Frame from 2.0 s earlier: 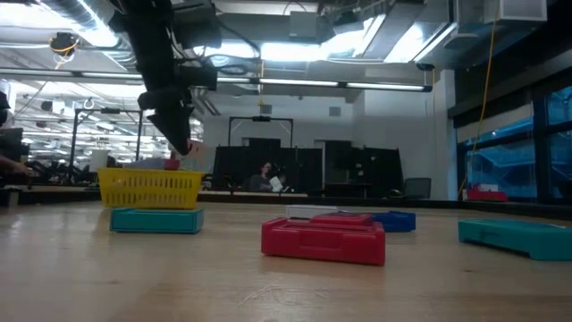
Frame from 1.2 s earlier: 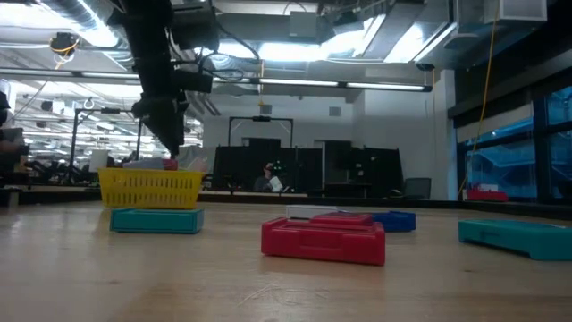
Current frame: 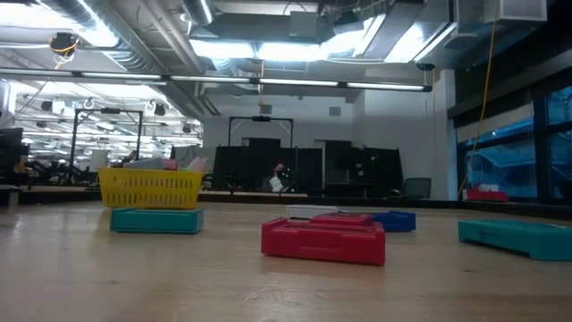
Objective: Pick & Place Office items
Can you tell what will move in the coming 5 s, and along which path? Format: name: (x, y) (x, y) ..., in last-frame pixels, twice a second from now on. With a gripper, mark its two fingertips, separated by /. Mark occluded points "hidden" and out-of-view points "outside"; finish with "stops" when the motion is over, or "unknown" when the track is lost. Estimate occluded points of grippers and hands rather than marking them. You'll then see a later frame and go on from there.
robot's right gripper: outside (570, 5)/(562, 50) (512, 140)/(554, 159) (506, 224)/(565, 229) (510, 265)/(557, 263) (449, 168)/(468, 173) outside outside outside outside (466, 29)/(448, 50)

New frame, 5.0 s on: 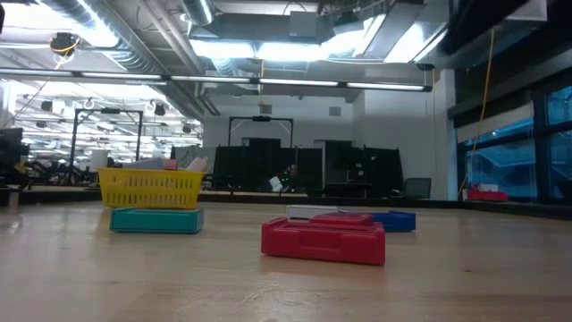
blue plastic box: (382, 221) (382, 221) (382, 221) (382, 221) (382, 221) (499, 221) hidden hidden hidden hidden hidden
robot's right gripper: (466, 29)/(448, 50) (377, 121)/(368, 116) (371, 162)/(358, 165) (387, 214)/(364, 214) (393, 233)/(364, 228) (492, 233)/(464, 230) outside outside outside (408, 64)/(412, 82) (377, 122)/(366, 156)

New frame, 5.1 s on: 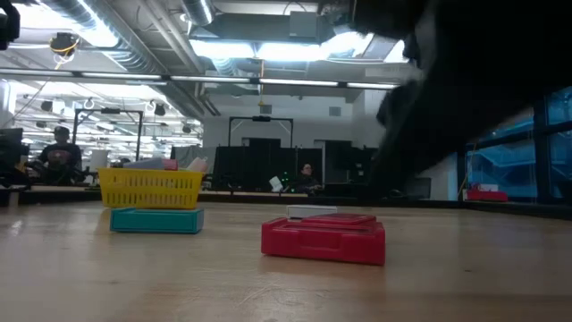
red plastic box: (323, 241) (295, 240) (290, 237) (279, 222) (264, 191) (252, 166) hidden hidden hidden hidden hidden
robot's right gripper: (374, 173)/(360, 191) (330, 233)/(326, 224) (279, 166)/(287, 167) (239, 264)/(254, 244) (242, 255)/(257, 236) (205, 141)/(210, 141) outside outside outside outside outside

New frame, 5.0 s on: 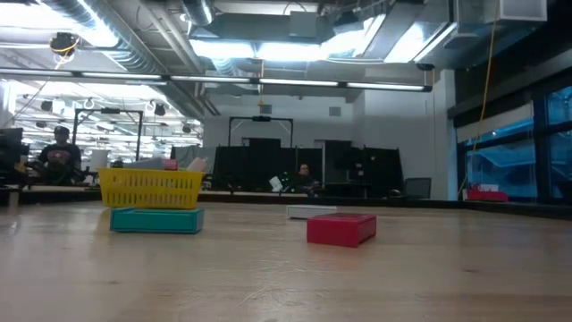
teal plastic box: (156, 220) (156, 220) (158, 220) (174, 202) (212, 155) (250, 107) hidden hidden hidden hidden hidden
robot's left gripper: outside (205, 144)/(171, 141) (186, 209)/(140, 216) (189, 216)/(138, 225) (196, 240)/(155, 254) (253, 190)/(234, 194) outside outside outside outside outside

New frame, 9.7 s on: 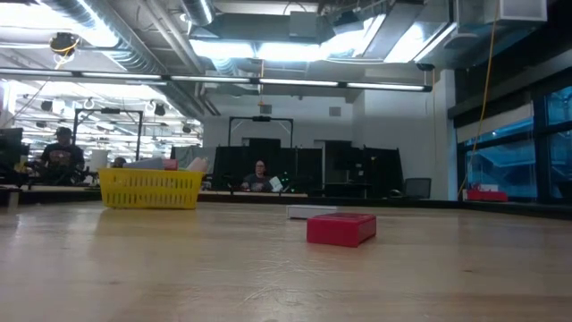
red plastic box: (341, 229) (341, 229) (341, 229) (341, 229) (341, 229) (341, 229) (341, 229) (352, 219) (357, 214) (449, 214) hidden
robot's right gripper: outside outside (513, 97)/(514, 102) (365, 114)/(341, 142) (343, 95)/(297, 81) (355, 203)/(294, 176) (380, 202)/(311, 187) (375, 242)/(306, 224) (363, 240)/(318, 231) (412, 238)/(401, 239) outside

